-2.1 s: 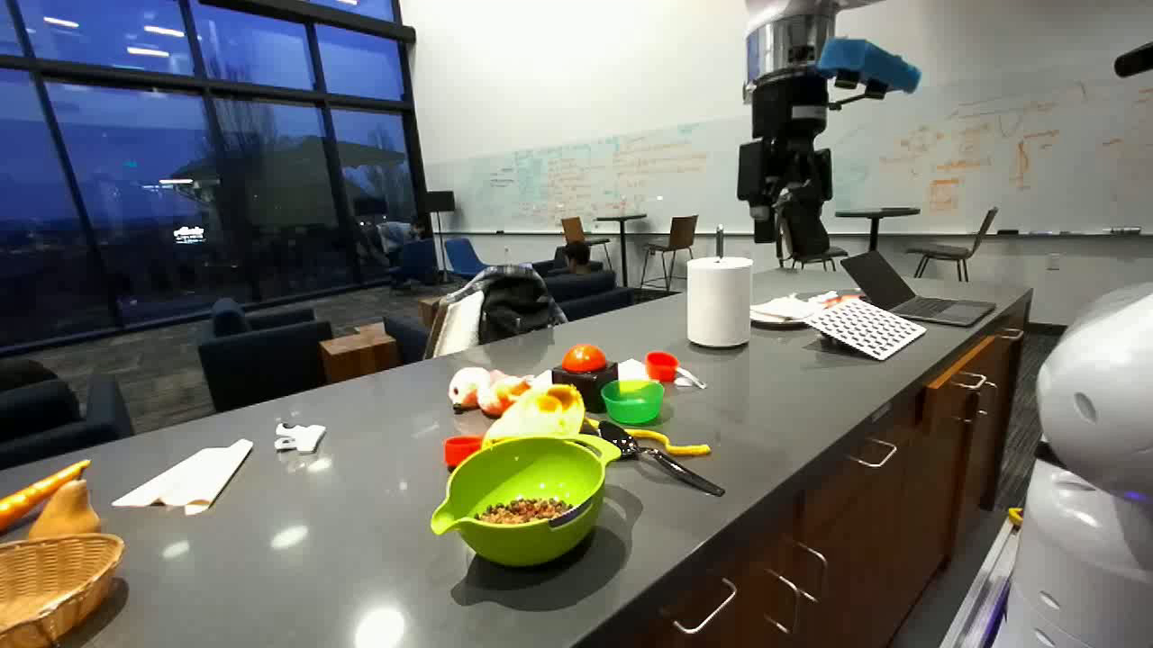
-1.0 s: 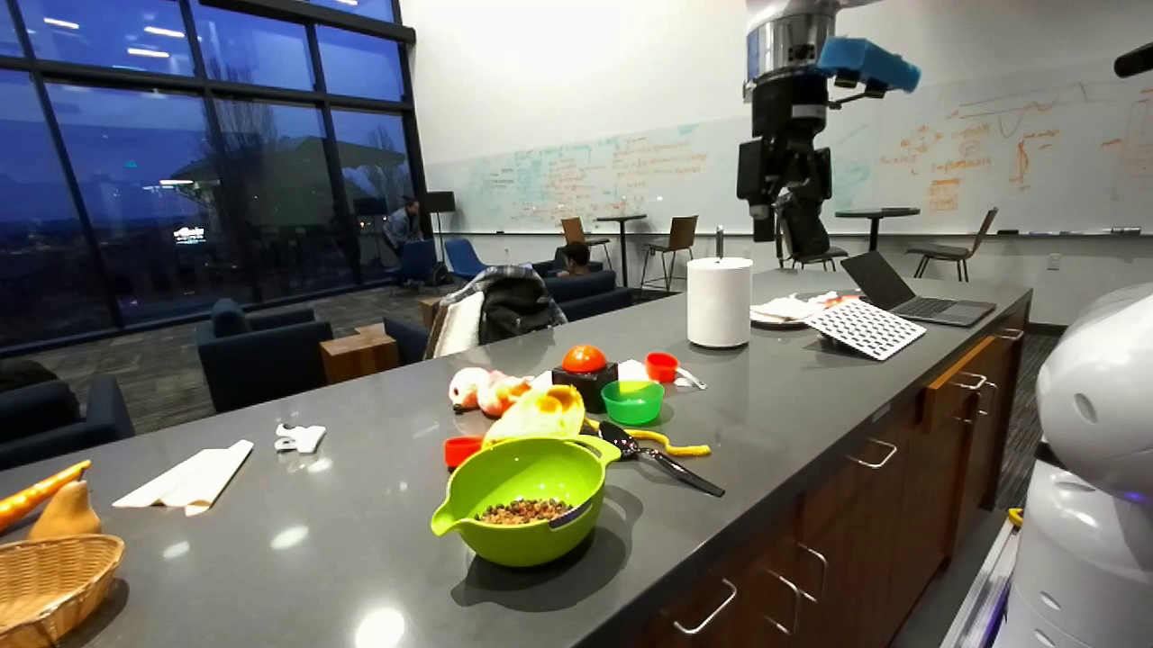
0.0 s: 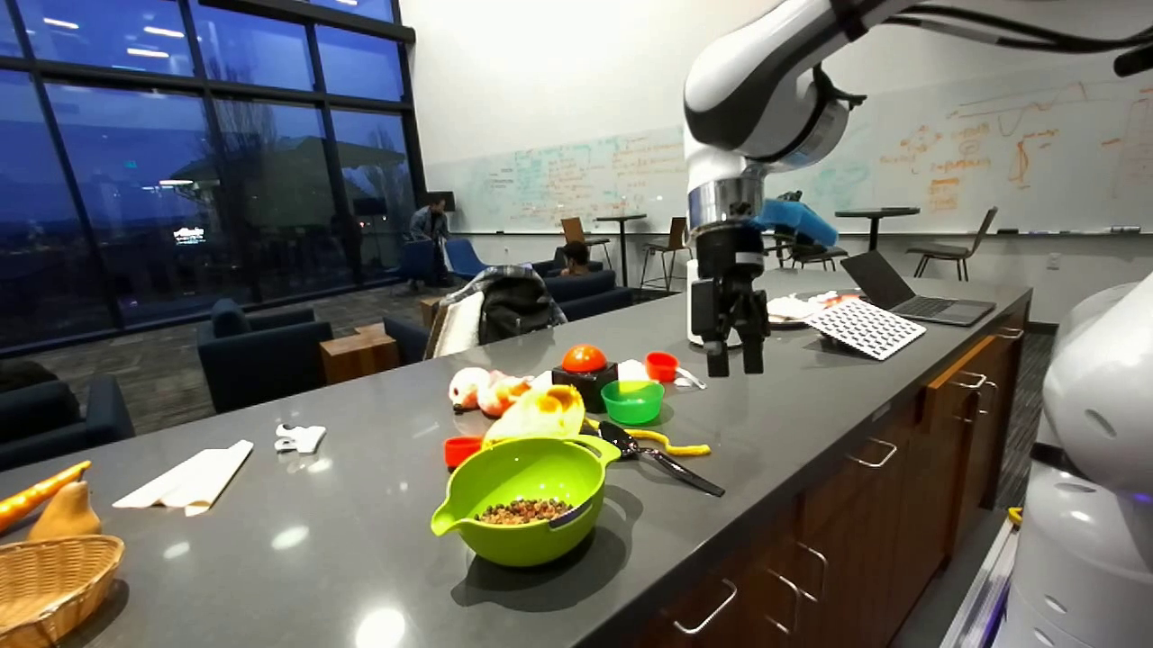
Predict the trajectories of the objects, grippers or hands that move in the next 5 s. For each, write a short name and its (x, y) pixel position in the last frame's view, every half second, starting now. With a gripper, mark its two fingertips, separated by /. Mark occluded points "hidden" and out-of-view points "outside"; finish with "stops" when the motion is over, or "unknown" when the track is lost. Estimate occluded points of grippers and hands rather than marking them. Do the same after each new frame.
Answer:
gripper: (752, 376)/(720, 379) (749, 386)/(718, 389) (747, 387)/(714, 395) (740, 379)/(710, 396) (720, 365)/(691, 384) (706, 344)/(679, 369) (706, 341)/(679, 367) (706, 342)/(679, 368) (708, 351)/(681, 377) (706, 386)/(679, 408) (701, 414)/(674, 433)

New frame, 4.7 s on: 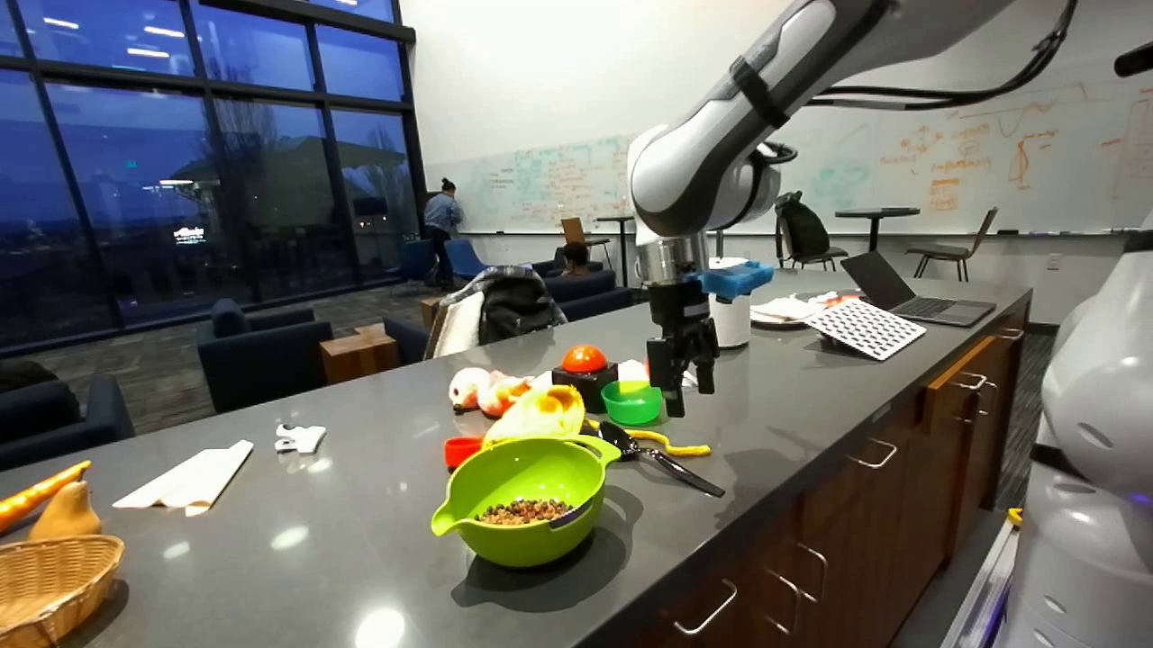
gripper: (705, 396)/(677, 417) (699, 424)/(673, 441) (700, 451)/(676, 467) (696, 473)/(676, 492) (687, 476)/(671, 499) (683, 469)/(670, 494) (677, 457)/(661, 483) stops

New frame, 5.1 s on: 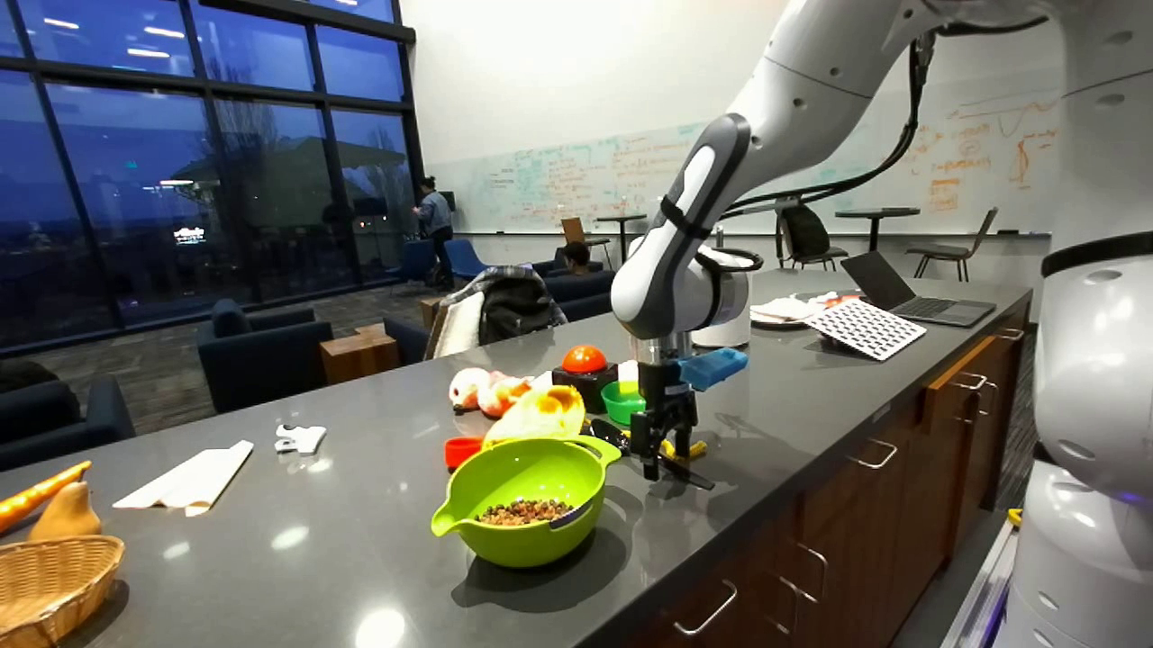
gripper: (681, 459)/(653, 480) (682, 458)/(653, 480) (683, 458)/(654, 482) (689, 465)/(660, 489) (687, 467)/(659, 491) (681, 467)/(651, 494) (676, 469)/(650, 494) (661, 481)/(650, 494) (658, 485)/(651, 493) (671, 472)/(663, 480) (701, 457)/(694, 466)

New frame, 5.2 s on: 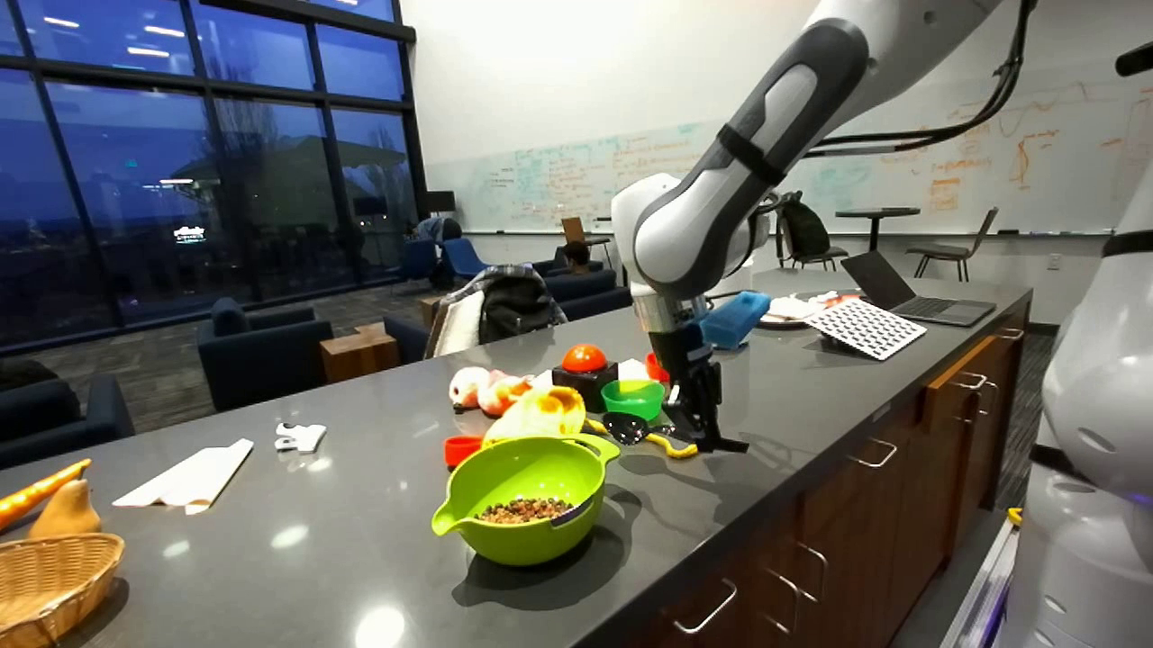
black slotted spoon: (668, 434) (687, 422) (690, 406) (694, 400) (683, 405) (655, 410) (624, 420) (601, 442) (591, 457) (577, 460) (561, 468)
gripper: (712, 443)/(706, 452) (736, 416)/(733, 425) (744, 393)/(743, 401) (750, 372)/(752, 380) (732, 370)/(735, 378) (700, 373)/(703, 381) (667, 375)/(669, 383) (641, 399)/(642, 407) (629, 410)/(630, 417) (617, 412)/(617, 418) (603, 418)/(601, 424)

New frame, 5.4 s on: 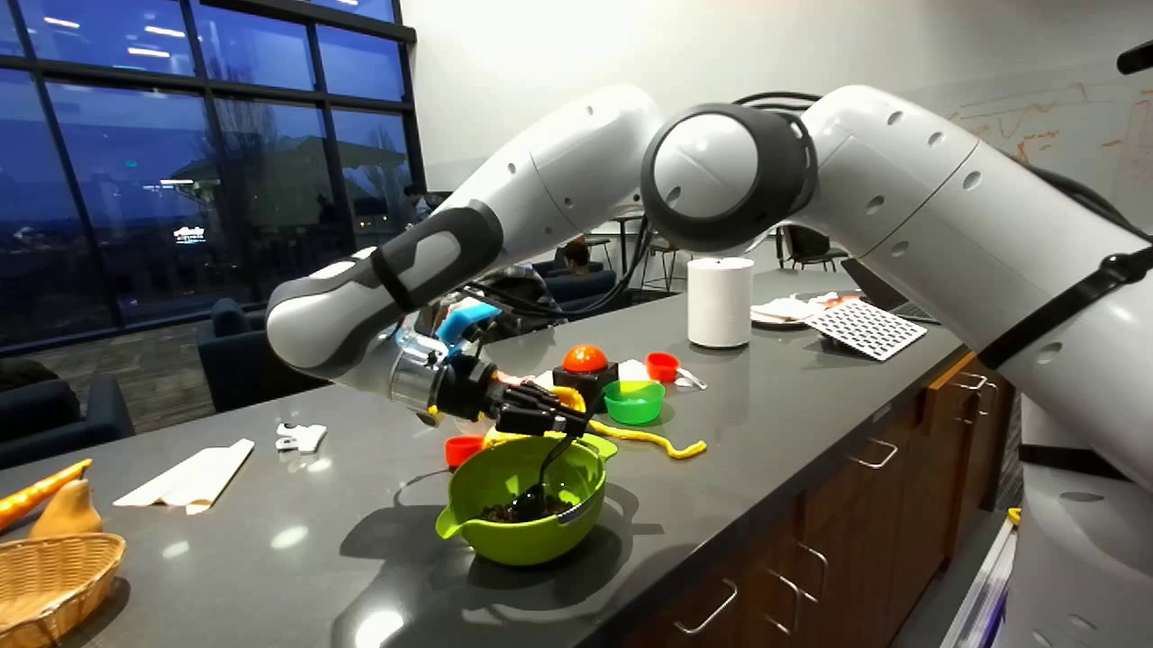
black slotted spoon: (548, 475) (540, 475) (539, 477) (558, 461) (577, 445) (580, 444) (564, 457) (550, 478) stops
gripper: (587, 423)/(585, 430) (574, 426)/(573, 432) (576, 426)/(574, 434) (591, 416)/(589, 423) (613, 399)/(611, 406) (616, 400)/(614, 406) (603, 411)/(601, 417) (582, 424)/(580, 431) (564, 433)/(562, 440) (548, 429)/(542, 448) (545, 409)/(524, 440)

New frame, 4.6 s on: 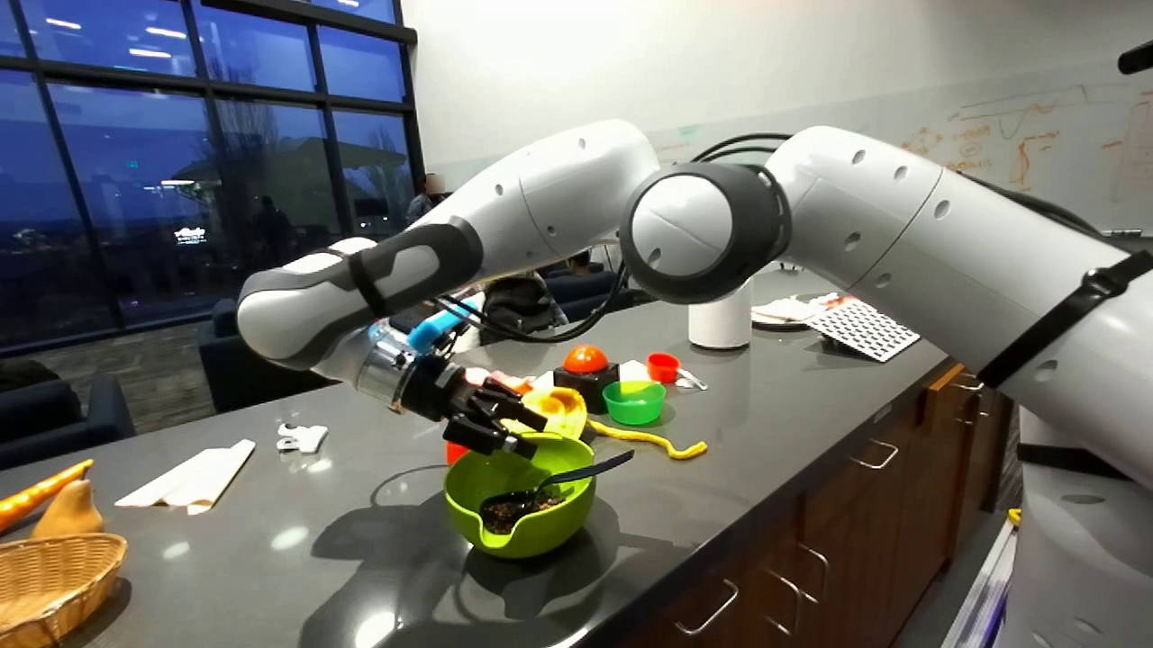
gripper: (545, 427)/(537, 449) (547, 405)/(525, 436) (569, 393)/(537, 420) (603, 385)/(562, 403) (660, 419)/(615, 435) (690, 448)/(652, 466) (668, 453)/(639, 465) (656, 457)/(635, 465) (640, 464)/(623, 470) (628, 480)/(617, 483) (623, 486)/(622, 487)

